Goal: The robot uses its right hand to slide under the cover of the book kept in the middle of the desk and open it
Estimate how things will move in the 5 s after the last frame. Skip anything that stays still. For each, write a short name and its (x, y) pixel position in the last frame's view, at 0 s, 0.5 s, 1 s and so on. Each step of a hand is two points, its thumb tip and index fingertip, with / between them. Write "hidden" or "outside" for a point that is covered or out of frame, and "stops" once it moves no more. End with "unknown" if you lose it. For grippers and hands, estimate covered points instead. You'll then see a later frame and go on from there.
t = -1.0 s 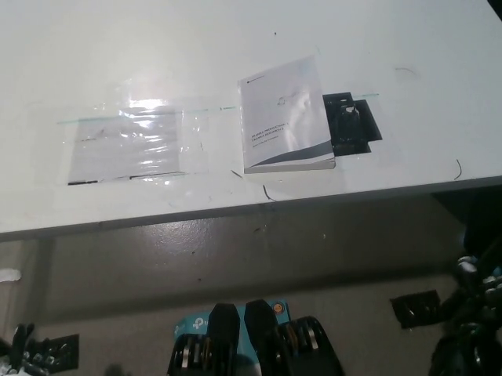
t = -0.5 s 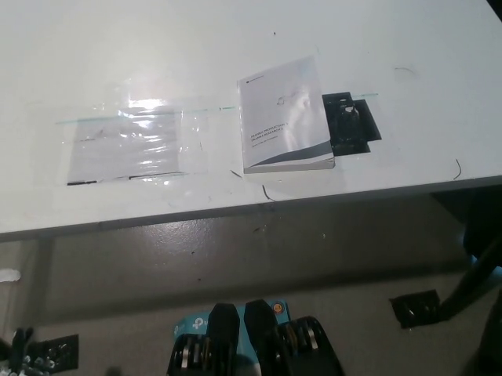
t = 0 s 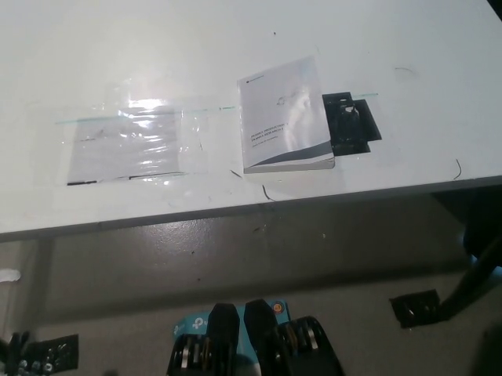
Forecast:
white paperback book: (285, 119) (285, 119) (285, 119) (285, 119) (285, 119) (285, 119) (284, 118) (281, 115) (272, 112) (252, 114) (240, 118)
right black robot hand: outside (491, 63)/(500, 73) (407, 85)/(443, 83) (355, 96)/(401, 87) (324, 102)/(368, 100) (311, 107)/(353, 106) (301, 116)/(343, 116) (247, 99)/(289, 95) (207, 79)/(255, 57) (201, 129)/(248, 99) (188, 146)/(234, 108)
left black robot hand: (16, 334)/(1, 342) (15, 336)/(1, 342) (14, 339)/(1, 341) (12, 342)/(1, 341) (12, 345)/(0, 340) (12, 346)/(0, 341) (10, 349)/(0, 343) (15, 349)/(0, 343) (17, 352)/(0, 342) (16, 349)/(0, 342) (9, 339)/(0, 347)

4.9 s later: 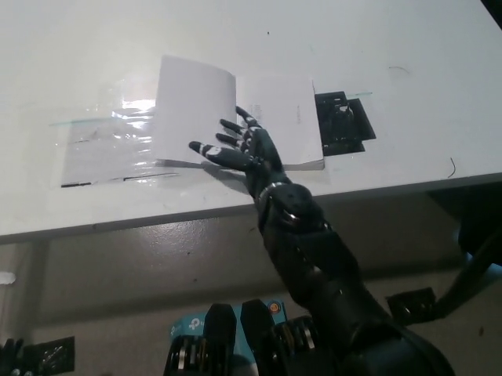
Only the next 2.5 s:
right black robot hand: (191, 145)/(237, 108) (171, 154)/(213, 107) (202, 137)/(247, 90) (280, 113)/(331, 77) (475, 133)/(493, 136) (466, 206)/(497, 221)
left black robot hand: (9, 341)/(0, 348) (7, 331)/(0, 345) (9, 334)/(0, 342) (19, 343)/(1, 340) (16, 359)/(0, 345) (15, 358)/(0, 344)

